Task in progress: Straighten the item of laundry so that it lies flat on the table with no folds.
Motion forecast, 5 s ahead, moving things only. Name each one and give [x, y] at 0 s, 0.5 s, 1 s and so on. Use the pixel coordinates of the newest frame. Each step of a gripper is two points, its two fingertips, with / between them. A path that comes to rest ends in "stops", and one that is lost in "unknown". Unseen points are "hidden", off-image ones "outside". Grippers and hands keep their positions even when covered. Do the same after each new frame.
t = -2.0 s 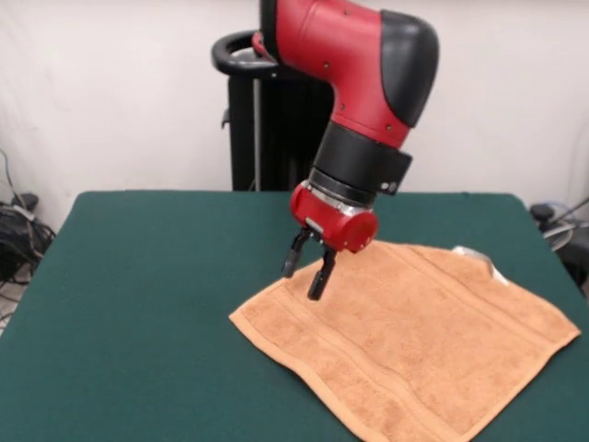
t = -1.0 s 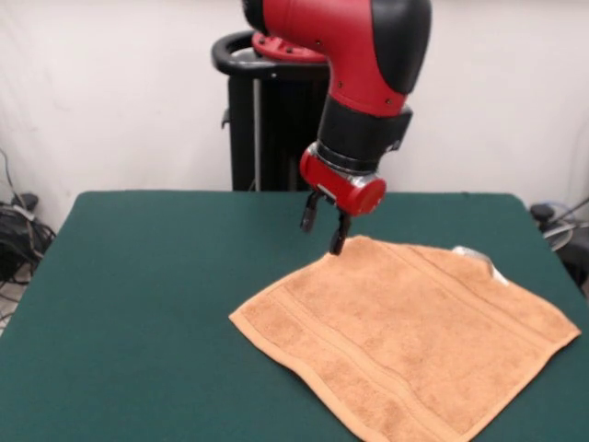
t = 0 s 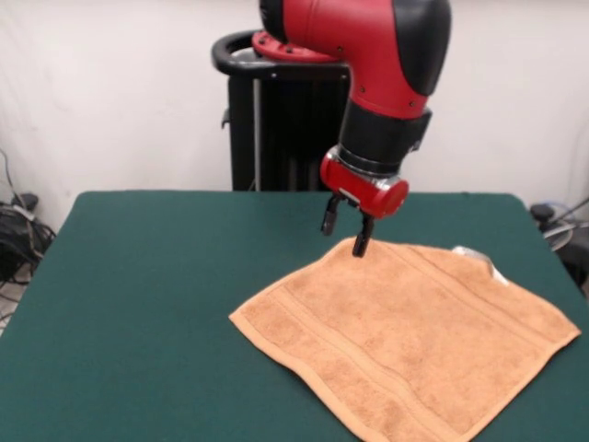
gripper: [353, 250]/[331, 235] [353, 251]/[331, 236] [364, 257]/[342, 243] [367, 259]/[344, 245] [368, 262]/[345, 247] [390, 260]/[365, 246] [448, 247]/[421, 236] [449, 253]/[423, 241] [437, 266]/[412, 253] [452, 266]/[430, 251] [464, 260]/[444, 244]

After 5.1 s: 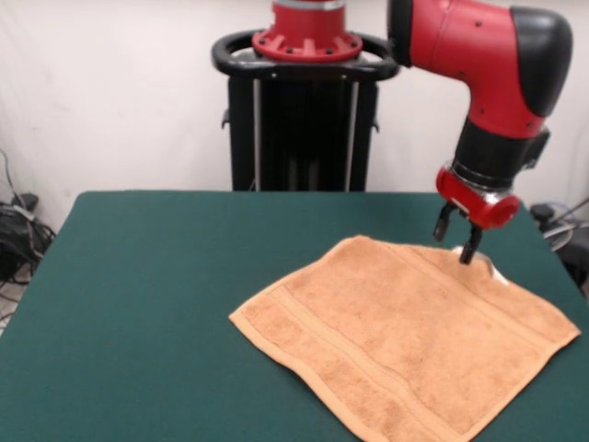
orange towel: [406, 338] [406, 338] [406, 338] [406, 338] [406, 338] [406, 338] [406, 338] [405, 338] [404, 337] [402, 336] [396, 322]
gripper: [462, 259]/[443, 242] [438, 249]/[421, 232] [393, 260]/[378, 243] [388, 266]/[373, 250] [409, 260]/[394, 244] [427, 251]/[411, 236] [417, 257]/[402, 241] [418, 258]/[402, 242] [416, 256]/[416, 256] [417, 254]/[417, 254] [402, 239]/[402, 239]

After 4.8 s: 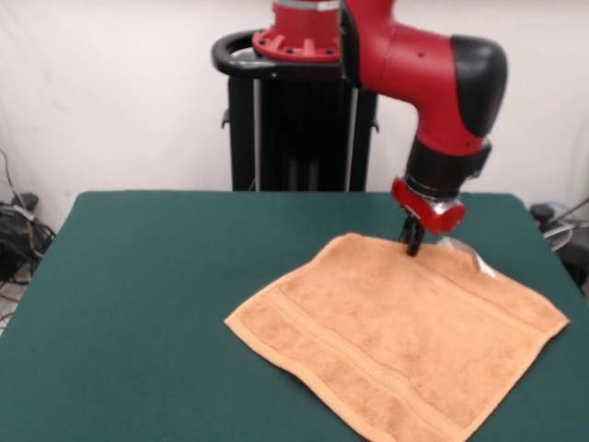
orange towel: [399, 335] [392, 303] [382, 299] [378, 304] [377, 305] stops
gripper: [408, 249]/[408, 249] [398, 207]/[398, 207] [381, 190]/[381, 190] [341, 242]/[341, 242] [339, 259]/[339, 259] [350, 266]/[334, 248] [381, 255]/[362, 237] [399, 240]/[377, 224] [407, 338]/[379, 322] [394, 386]/[367, 369] [370, 374]/[345, 356]

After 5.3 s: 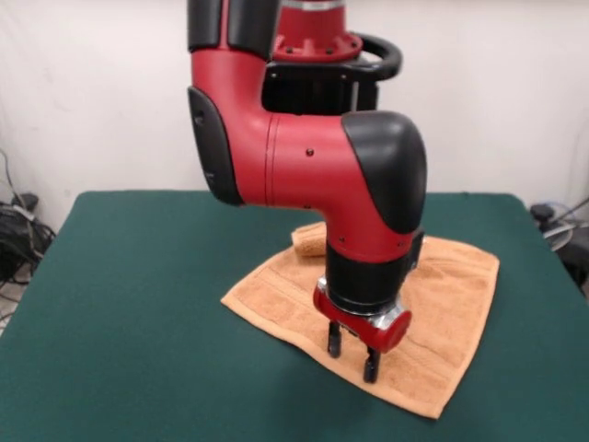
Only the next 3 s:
orange towel: [373, 307] [373, 307] [373, 307] [373, 307] [373, 308] [372, 313] [368, 329]
gripper: [366, 376]/[341, 358] [364, 341]/[338, 326] [353, 318]/[326, 304] [348, 330]/[322, 318] [346, 334]/[319, 323] [344, 340]/[316, 329] [334, 367]/[304, 358]

